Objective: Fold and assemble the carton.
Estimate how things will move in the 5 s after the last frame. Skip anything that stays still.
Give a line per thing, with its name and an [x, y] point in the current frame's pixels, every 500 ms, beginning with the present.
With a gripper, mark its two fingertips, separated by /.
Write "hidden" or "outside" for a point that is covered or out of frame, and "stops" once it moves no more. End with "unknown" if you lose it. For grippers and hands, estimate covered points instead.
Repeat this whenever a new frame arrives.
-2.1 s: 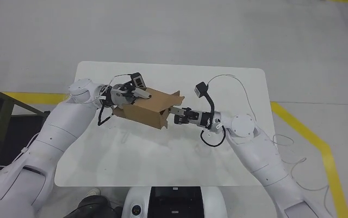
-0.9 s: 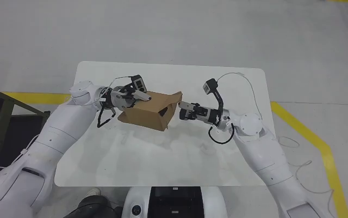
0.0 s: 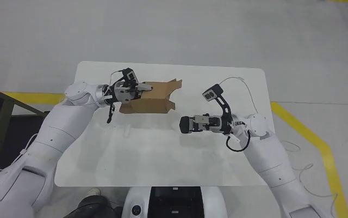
brown cardboard carton: [150, 98] [153, 107] [152, 100] [151, 96] [151, 103] [151, 108] [150, 105] [149, 102] [148, 104] [151, 106] [150, 107]
robot's left gripper: [154, 89]/[153, 88] [159, 99]/[159, 99] [154, 92]/[153, 92] [154, 92]/[154, 92] [156, 103]/[156, 103] [156, 104]/[156, 103] [154, 103]/[154, 103] [152, 96]/[152, 96] [147, 98]/[147, 98] [152, 101]/[152, 101] [153, 100]/[153, 99]
robot's right gripper: [196, 119]/[179, 125] [196, 108]/[176, 113] [196, 109]/[175, 116] [196, 110]/[172, 116] [196, 105]/[174, 111] [192, 110]/[170, 116] [201, 99]/[177, 105] [191, 112]/[169, 118] [194, 103]/[183, 112] [180, 109]/[174, 118] [174, 113]/[169, 121]

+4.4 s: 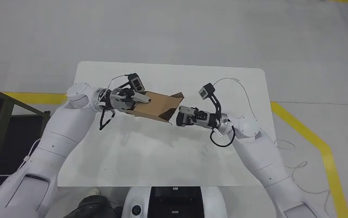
brown cardboard carton: [152, 106] [150, 107] [149, 107] [149, 108] [149, 109] [144, 102] [151, 107] [151, 112] [150, 112] [152, 118] [151, 116]
robot's left gripper: [152, 101]/[151, 101] [153, 100]/[153, 100] [152, 97]/[152, 97] [154, 100]/[154, 100] [152, 100]/[152, 100] [148, 94]/[148, 94] [159, 97]/[158, 97] [157, 103]/[157, 103] [156, 103]/[156, 103] [157, 111]/[157, 110] [153, 110]/[153, 109]
robot's right gripper: [181, 108]/[175, 118] [175, 112]/[169, 120] [168, 116]/[166, 123] [165, 116]/[164, 123] [170, 112]/[167, 119] [190, 111]/[171, 118] [196, 112]/[169, 120] [196, 107]/[171, 114] [193, 108]/[169, 115] [214, 91]/[187, 98] [207, 93]/[180, 104]

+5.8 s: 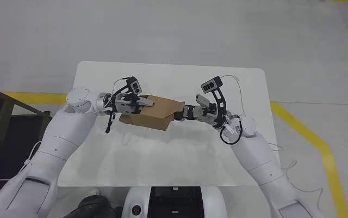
brown cardboard carton: [149, 112] [148, 113] [150, 111] [149, 112] [149, 113] [148, 113] [146, 118] stops
robot's left gripper: [155, 105]/[155, 104] [157, 104]/[157, 104] [156, 104]/[156, 103] [156, 105]/[156, 105] [157, 106]/[157, 106] [155, 107]/[155, 106] [152, 112]/[152, 112] [152, 113]/[152, 113] [154, 112]/[154, 112] stops
robot's right gripper: [199, 97]/[172, 110] [192, 100]/[168, 110] [188, 103]/[165, 112] [188, 104]/[164, 113] [200, 98]/[173, 107] [211, 92]/[188, 94] [190, 101]/[192, 91] [180, 118]/[186, 101] [176, 125]/[183, 106] [170, 127]/[178, 108] [167, 129]/[176, 107]

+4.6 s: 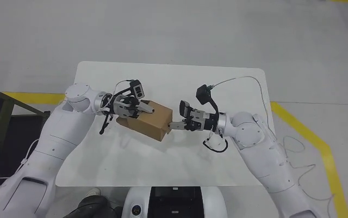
brown cardboard carton: [146, 120] [146, 120] [146, 121] [148, 123] [143, 116] [147, 114] [150, 117] [158, 121] [171, 128] stops
robot's left gripper: [155, 112]/[155, 111] [155, 112]/[155, 111] [154, 111]/[154, 111] [156, 114]/[156, 114] [152, 108]/[152, 107] [160, 111]/[160, 111] [157, 120]/[157, 120] [163, 115]/[176, 109] [156, 113]/[176, 98] [142, 101]/[144, 81] [120, 88]/[126, 78]
robot's right gripper: [170, 127]/[177, 108] [166, 130]/[176, 108] [164, 128]/[175, 105] [163, 127]/[175, 105] [172, 122]/[183, 102] [180, 120]/[188, 102] [193, 116]/[199, 100] [194, 115]/[200, 100] [189, 118]/[197, 103] [169, 124]/[191, 109] [161, 134]/[187, 118]

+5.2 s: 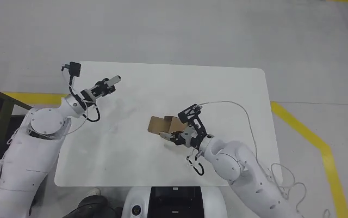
brown cardboard carton: [171, 128] [171, 128] [171, 128] [171, 128] [170, 127] [167, 124] [167, 123] [167, 121] [168, 120] [169, 117] [170, 114]
robot's left gripper: [112, 83]/[120, 78] [100, 80]/[113, 83] stops
robot's right gripper: [160, 135]/[185, 119] [162, 129]/[191, 121] [163, 129]/[191, 121] [161, 140]/[191, 133] [154, 151]/[182, 144] [154, 140]/[182, 134] [156, 140]/[183, 136] [146, 159]/[173, 147] [152, 144]/[178, 139] [159, 125]/[184, 124] [160, 117]/[189, 115]

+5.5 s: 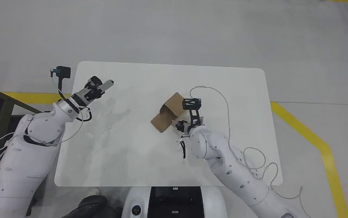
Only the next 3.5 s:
robot's right gripper: [171, 122]/[200, 122] [188, 111]/[218, 114] [169, 118]/[197, 112] [169, 115]/[193, 110] [181, 106]/[182, 106] [184, 103]/[184, 103] stops

